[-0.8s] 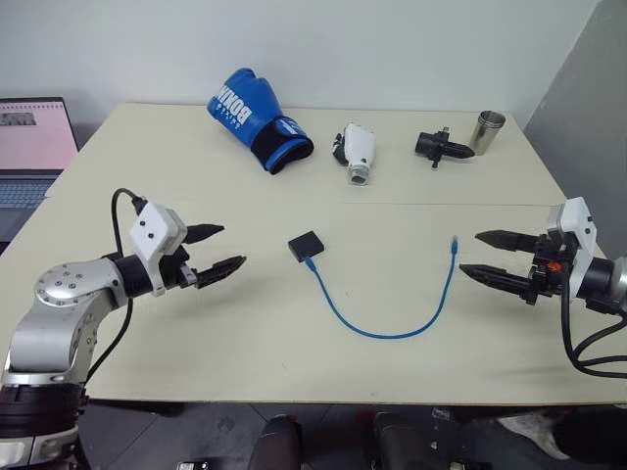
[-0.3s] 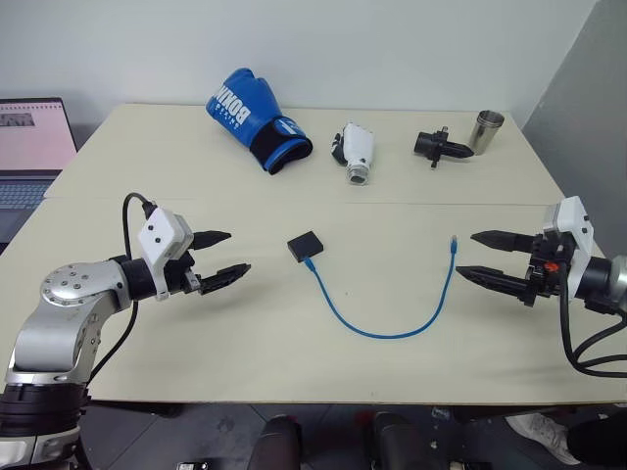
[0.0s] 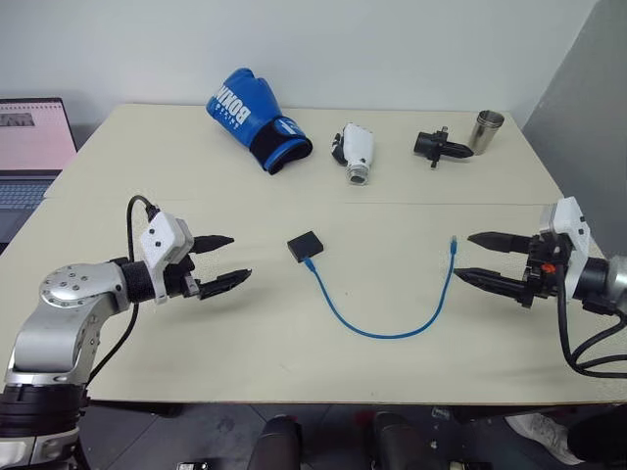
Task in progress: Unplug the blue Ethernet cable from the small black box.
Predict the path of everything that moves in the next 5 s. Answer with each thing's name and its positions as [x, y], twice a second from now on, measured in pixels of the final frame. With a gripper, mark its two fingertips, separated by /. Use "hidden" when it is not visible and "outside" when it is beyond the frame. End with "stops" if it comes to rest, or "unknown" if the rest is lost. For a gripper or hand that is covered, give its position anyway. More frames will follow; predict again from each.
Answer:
small black box: [306, 246] [306, 246] [306, 246] [298, 249] [302, 245] [298, 242] [301, 241] [306, 241] [291, 240] [290, 243] [293, 248]
blue Ethernet cable: [386, 305] [386, 305] [386, 305] [388, 303] [402, 296] [414, 281] [422, 275] [426, 274] [418, 268] stops
left gripper: [234, 240]/[252, 270] [238, 256]/[249, 290] [235, 261]/[245, 297] [232, 254]/[245, 284] [245, 246]/[258, 268] [274, 238]/[282, 252] [283, 243]/[289, 255] [283, 254]/[290, 266] [305, 248]/[311, 259] stops
right gripper: [467, 238]/[453, 270] [398, 248]/[384, 281] [312, 257]/[296, 275] [313, 261]/[306, 271] [325, 259]/[322, 265] [326, 248]/[326, 256] [331, 243]/[332, 252] [336, 241]/[337, 250] [322, 241]/[324, 251] [322, 243]/[324, 253] [322, 244]/[323, 262]

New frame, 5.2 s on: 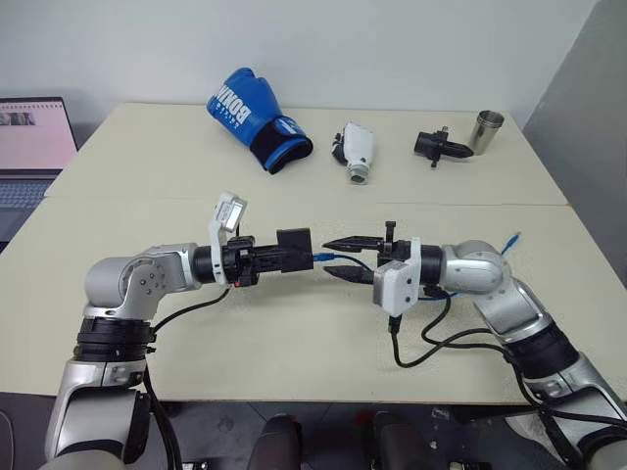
small black box: [295, 250] [303, 251] [302, 251] [302, 252] [303, 252] [299, 251] [281, 246] [276, 238] [256, 226] [249, 234] [245, 234]
blue Ethernet cable: [419, 274] [421, 278] [421, 278] [421, 279] [421, 280] [424, 281] [440, 281] [462, 258] stops
left gripper: [308, 254]/[312, 258] [313, 258]/[316, 264] [313, 258]/[316, 265] [313, 258]/[316, 265] [314, 258]/[317, 265] [310, 257]/[312, 264] [291, 251]/[293, 258] [286, 242]/[289, 249] [261, 223]/[268, 233] [252, 227]/[262, 239] [234, 229]/[260, 243]
right gripper: [322, 245]/[322, 268] [332, 242]/[325, 261] [328, 245]/[320, 270] [326, 249]/[319, 269] [324, 257]/[320, 268] [329, 261]/[327, 269] [367, 250]/[363, 257] [404, 183]/[390, 196] [352, 209]/[336, 244] [349, 227]/[336, 264] [346, 233]/[334, 271]

